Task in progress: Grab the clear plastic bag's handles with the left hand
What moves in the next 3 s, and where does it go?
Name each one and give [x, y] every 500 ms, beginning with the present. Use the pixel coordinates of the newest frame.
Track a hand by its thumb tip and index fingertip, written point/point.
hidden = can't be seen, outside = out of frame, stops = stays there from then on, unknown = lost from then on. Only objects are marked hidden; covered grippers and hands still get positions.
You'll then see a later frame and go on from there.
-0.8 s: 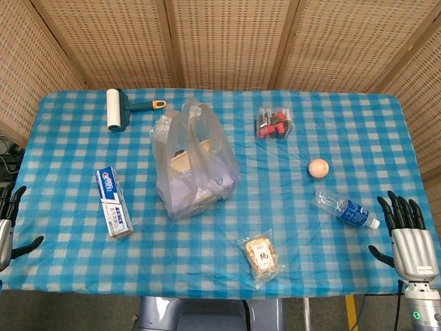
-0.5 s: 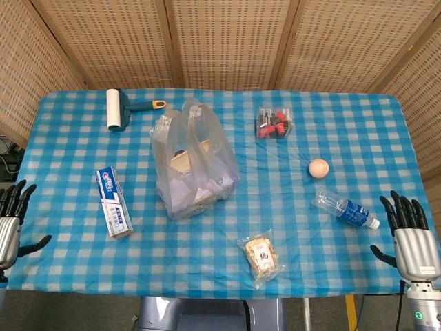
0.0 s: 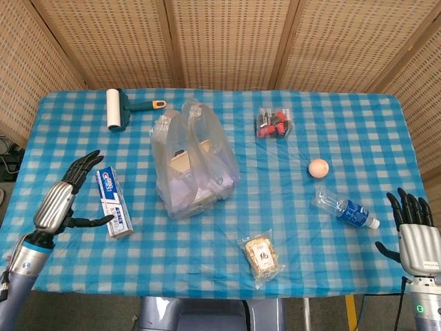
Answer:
clear plastic bag with contents: [196, 163] [196, 163] [198, 164] [200, 169] [202, 173] [201, 173] [196, 170]
left hand: [113, 217]/[103, 157] [169, 189]/[170, 121] [194, 172]/[199, 116] [218, 175]/[230, 135] [236, 173]/[239, 151] [227, 150]/[214, 152] [206, 126]/[196, 140]
right hand: [376, 243]/[388, 193] [385, 239]/[400, 190] [389, 238]/[407, 188] [390, 237]/[408, 188] [390, 237]/[408, 188] [388, 238]/[406, 188] [387, 238]/[404, 188]

